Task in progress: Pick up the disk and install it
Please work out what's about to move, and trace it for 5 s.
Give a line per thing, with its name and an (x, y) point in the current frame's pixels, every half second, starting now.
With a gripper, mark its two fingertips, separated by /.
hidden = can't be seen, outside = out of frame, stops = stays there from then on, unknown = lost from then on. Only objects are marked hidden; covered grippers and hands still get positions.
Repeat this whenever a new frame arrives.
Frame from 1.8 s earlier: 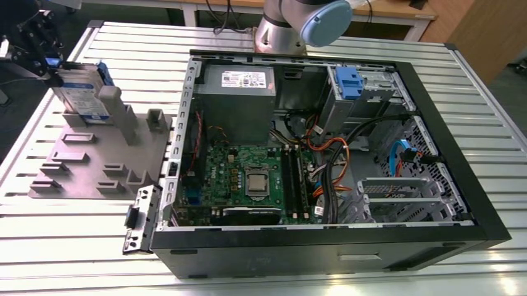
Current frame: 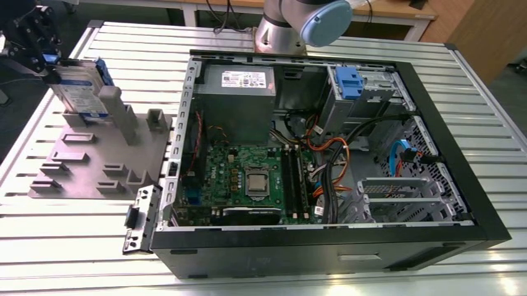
gripper: (63, 73)/(57, 83) (63, 72)/(56, 82) (62, 71)/(56, 81) (62, 70)/(55, 80) (62, 70)/(55, 80) (61, 69)/(55, 79) (61, 69)/(54, 79) (60, 67)/(53, 77) (59, 66)/(52, 76) stops

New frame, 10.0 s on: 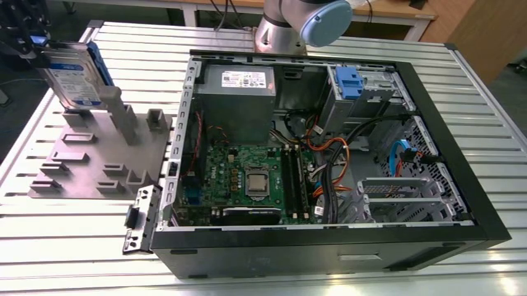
hard disk in blue caddy: (78, 78) (78, 78) (78, 77) (78, 76) (77, 76) (77, 75) (76, 73) (75, 72) stops
gripper: (54, 57)/(47, 67) (53, 56)/(46, 66) (53, 56)/(46, 66) (53, 55)/(45, 65) (52, 55)/(45, 65) (52, 54)/(44, 64) (51, 53)/(44, 63) (51, 52)/(43, 62) (48, 47)/(40, 57) stops

